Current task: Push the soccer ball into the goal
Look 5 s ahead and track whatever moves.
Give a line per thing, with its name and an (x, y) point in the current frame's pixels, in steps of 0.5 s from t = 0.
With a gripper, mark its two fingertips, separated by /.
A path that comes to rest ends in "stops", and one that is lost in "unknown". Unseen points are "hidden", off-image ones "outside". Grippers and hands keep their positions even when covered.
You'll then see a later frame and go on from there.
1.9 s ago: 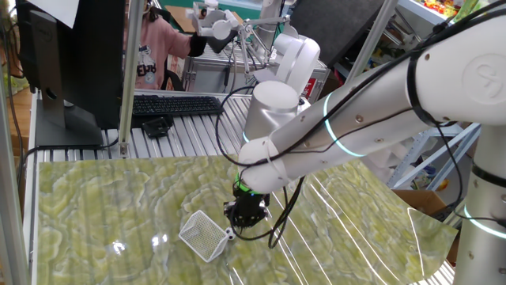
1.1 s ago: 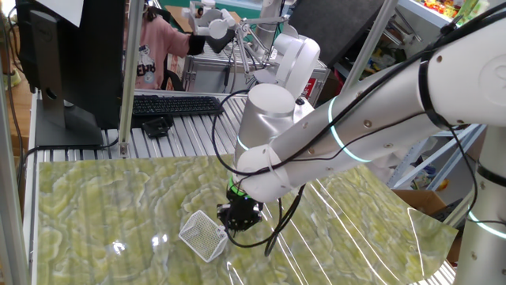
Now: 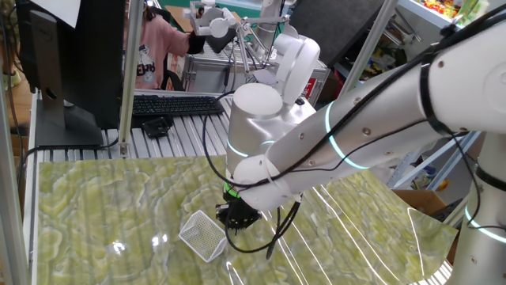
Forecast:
small soccer ball: hidden hidden (232, 224) (232, 224) (228, 224) (225, 225) (222, 225) (218, 226) (214, 227) stops
gripper: (234, 235)/(234, 235) (241, 230)/(241, 230) (243, 223)/(243, 223) (242, 222)/(242, 222) (237, 223)/(237, 223) (233, 225)/(233, 225) (229, 228)/(229, 228) (227, 228)/(227, 228) (222, 231)/(222, 231) stops

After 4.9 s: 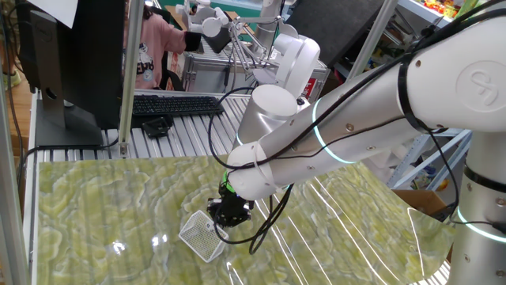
gripper: (220, 232)/(220, 232) (223, 229)/(223, 229) (231, 218)/(231, 218) (234, 217)/(234, 217) (233, 218)/(233, 218) (221, 222)/(221, 222) (222, 222)/(222, 222) (218, 224)/(218, 224) stops

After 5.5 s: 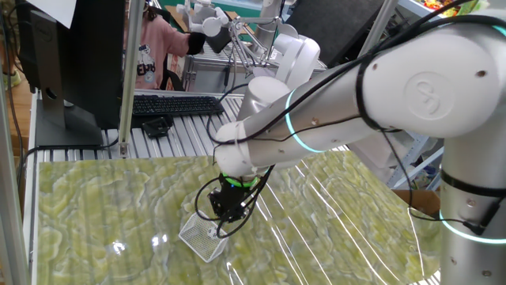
small soccer ball: (213, 233) (213, 233) (213, 233) (213, 233) (213, 233) (210, 237) (210, 239) (212, 242) stops
gripper: (221, 227)/(221, 227) (224, 228)/(224, 228) (222, 228)/(222, 228) (223, 228)/(223, 228) (222, 229)/(222, 229) (217, 233)/(217, 233) stops

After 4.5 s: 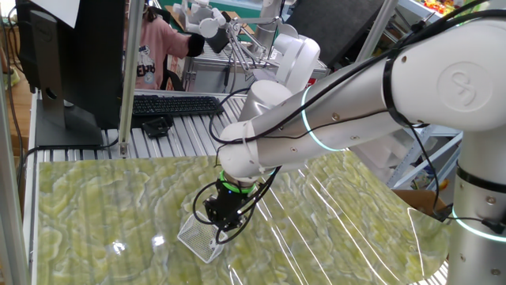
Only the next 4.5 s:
gripper: (215, 236)/(215, 236) (216, 235)/(216, 235) (224, 228)/(224, 228) (232, 226)/(232, 226) (239, 224)/(239, 224) (254, 225)/(254, 225) (271, 230)/(271, 230) (274, 232)/(274, 232) stops

